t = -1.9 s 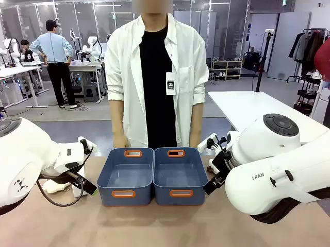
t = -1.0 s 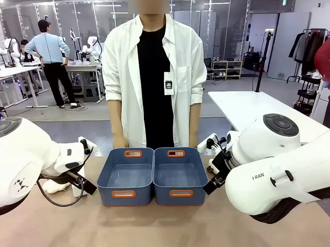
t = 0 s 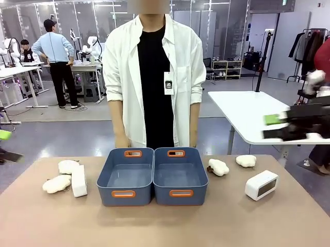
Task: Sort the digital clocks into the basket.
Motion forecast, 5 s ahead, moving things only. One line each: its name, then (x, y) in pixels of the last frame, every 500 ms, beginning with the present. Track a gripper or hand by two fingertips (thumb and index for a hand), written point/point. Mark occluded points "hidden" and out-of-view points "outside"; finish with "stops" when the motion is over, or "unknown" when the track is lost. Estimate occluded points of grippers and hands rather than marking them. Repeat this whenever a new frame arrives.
white plush keychain: (246, 161) (246, 161) (246, 161) (246, 161) (245, 157) (244, 150) (238, 147) (211, 159) (185, 171) stops
hand on the left: (130, 151)/(127, 156) (129, 152)/(126, 158) (127, 153)/(124, 159) (136, 152)/(133, 157) (145, 151)/(140, 157) (148, 151)/(143, 158) (149, 152)/(143, 158) (137, 152)/(132, 158) (125, 152)/(122, 158) (127, 154)/(124, 160) (138, 153)/(135, 159)
hand on the right: (189, 150)/(192, 156) (189, 147)/(192, 152) (188, 143)/(193, 149) (220, 146)/(230, 151) (240, 147)/(253, 153) (238, 145)/(250, 152) (231, 144)/(242, 153) (202, 149)/(212, 157) (173, 153)/(181, 162) (200, 143)/(202, 146) (210, 151)/(211, 154)
robot's left gripper: (9, 139)/(21, 159) outside outside outside outside outside outside outside outside outside (41, 122)/(18, 135)
robot's right gripper: (262, 136)/(264, 122) outside outside outside stops

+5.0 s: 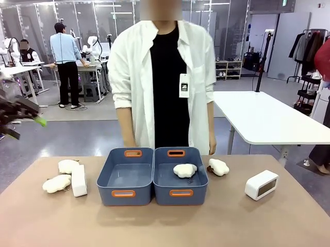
white plush keychain: (69, 167) (69, 167) (69, 167) (69, 167) (69, 167) (69, 167) (69, 167) (80, 161) (100, 141) (148, 138) (174, 165)
hand on the left: (138, 153)/(135, 159) (149, 151)/(145, 158) (150, 151)/(146, 157) (144, 150)/(139, 156) (135, 147)/(131, 153) (94, 141)/(83, 145) (84, 160)/(68, 163) (89, 161)/(75, 163) (107, 141)/(95, 148) (155, 131)/(151, 141) (186, 153)/(183, 165)
hand on the right: (210, 151)/(211, 154) (216, 154)/(217, 158) (215, 154)/(216, 160) (211, 154)/(213, 158) (208, 154)/(212, 156) (205, 153)/(209, 156) (204, 152)/(206, 155) (205, 149)/(205, 153) (208, 151)/(209, 154) (215, 150)/(215, 154) (219, 143)/(219, 148)
robot's left gripper: (41, 122)/(18, 135) (73, 145)/(48, 152) (84, 149)/(61, 157) (83, 160)/(59, 167) (90, 168)/(67, 175) (87, 177)/(71, 182) (83, 182)/(76, 184) (85, 182)/(73, 185) stops

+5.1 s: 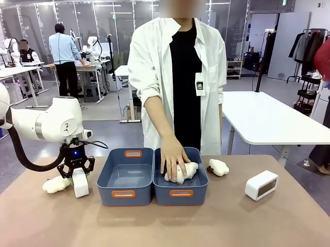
white digital clock: (80, 182) (61, 168) (49, 164) (88, 166) (112, 163) (118, 166) (122, 170) (123, 172) stops
hand on the left: (189, 162)/(185, 174) (181, 134)/(179, 145) (132, 148)/(129, 155) (119, 152)/(114, 158) (130, 150)/(126, 156) (146, 149)/(142, 156) (156, 149)/(152, 156) outside outside outside (141, 149)/(137, 155)
hand on the right: (220, 142)/(219, 147) (218, 145)/(218, 151) (201, 151)/(201, 155) (193, 150)/(194, 156) (201, 150)/(203, 156) (218, 151)/(219, 156) (228, 151)/(229, 155) (219, 152)/(221, 155) (210, 154)/(214, 156) (216, 143)/(217, 147) (206, 156)/(219, 164)
robot's left gripper: (85, 181)/(73, 185) (70, 168)/(56, 170) (62, 162)/(49, 163) (106, 167)/(92, 168) (124, 155)/(112, 156) (131, 158)/(119, 159) (131, 171)/(119, 171) (136, 169)/(115, 170) (137, 167)/(115, 169) (137, 168)/(115, 169) (137, 161)/(115, 163)

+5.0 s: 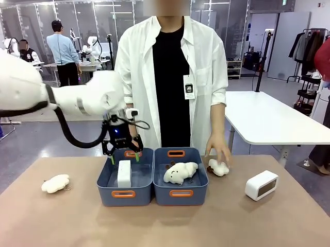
white plush keychain: (218, 167) (217, 168) (214, 162) (220, 141) (199, 126) (183, 167) (179, 178) stops
hand on the left: (141, 149)/(137, 155) (140, 151)/(136, 157) (139, 152)/(136, 157) (139, 152)/(136, 157) (137, 151)/(134, 157) (136, 150)/(133, 156) (141, 149)/(138, 155) (151, 148)/(148, 154) (142, 150)/(138, 156) (134, 151)/(130, 157) (137, 151)/(134, 157)
hand on the right: (206, 156)/(219, 164) (208, 167)/(219, 176) (209, 156)/(216, 170) (216, 136)/(223, 146) (196, 122)/(203, 129) (178, 156)/(180, 170) (173, 163)/(181, 170) (195, 143)/(195, 146) (208, 144)/(209, 150) (202, 142)/(204, 146) (200, 145)/(203, 149)
robot's left gripper: (137, 161)/(115, 163) (102, 133)/(87, 146) (29, 134)/(28, 156) outside stops
robot's right gripper: outside outside outside outside outside outside outside outside (292, 144)/(273, 121) (288, 170)/(266, 151) (287, 171)/(266, 152)

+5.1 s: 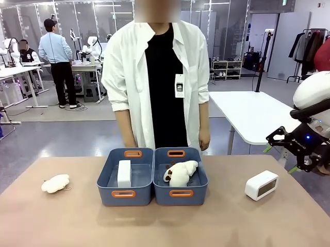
white digital clock: (262, 185) (262, 185) (262, 185) (261, 185) (260, 184) (253, 175) (244, 163) (286, 172) (318, 190) (319, 191) (311, 184)
white plush keychain: (56, 183) (56, 183) (56, 183) (56, 183) (59, 182) (94, 169) (149, 149) (183, 156) (188, 172) stops
hand on the left: (138, 151)/(135, 157) (137, 148)/(133, 154) (110, 144)/(102, 144) (80, 163)/(61, 166) (73, 178)/(54, 183) (102, 165)/(94, 171) (152, 140)/(152, 149) (185, 145)/(189, 155) (191, 154)/(193, 167) (161, 138)/(165, 144) (132, 138)/(134, 141)
hand on the right: (200, 146)/(202, 150) (202, 153)/(205, 156) (200, 153)/(203, 157) (189, 150)/(193, 157) (185, 149)/(188, 156) (189, 149)/(191, 155) (194, 150)/(198, 155) (201, 151)/(203, 155) (206, 150)/(208, 154) (204, 150)/(206, 155) (195, 150)/(197, 155)
robot's right gripper: (287, 171)/(266, 152) (278, 178)/(258, 160) (273, 184)/(253, 168) (265, 192)/(252, 182) (262, 190)/(255, 185) (264, 181)/(253, 174) (239, 161)/(227, 155) (285, 175)/(272, 166) (321, 197)/(308, 188) stops

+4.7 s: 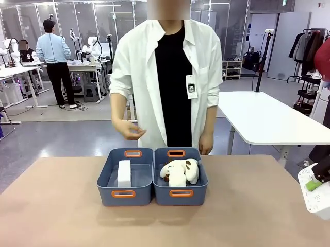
white digital clock: (319, 191) (306, 179) (276, 163) (219, 163) (195, 179) (190, 175) (162, 157) (142, 158) (134, 162) (134, 166) (135, 171)
hand on the left: (141, 130)/(146, 131) (127, 143)/(127, 147) (118, 153)/(114, 159) (131, 151)/(127, 158) (145, 151)/(140, 157) (147, 151)/(143, 158) (140, 151)/(136, 157) (132, 150)/(128, 157) (129, 150)/(125, 156) stops
hand on the right: (200, 151)/(203, 155) (191, 149)/(194, 155) (183, 148)/(186, 155) (194, 148)/(196, 155) (209, 151)/(212, 155) (209, 153)/(212, 158) (198, 153)/(202, 158) (192, 151)/(197, 157) stops
robot's right gripper: (320, 199)/(307, 189) (320, 199)/(307, 189) (271, 163)/(260, 164) (207, 164)/(197, 167) (197, 180)/(188, 186) (196, 179)/(187, 185) (163, 157)/(153, 161) (139, 157)/(128, 158) (137, 158)/(126, 157) (140, 164)/(129, 163) (146, 165)/(127, 163)

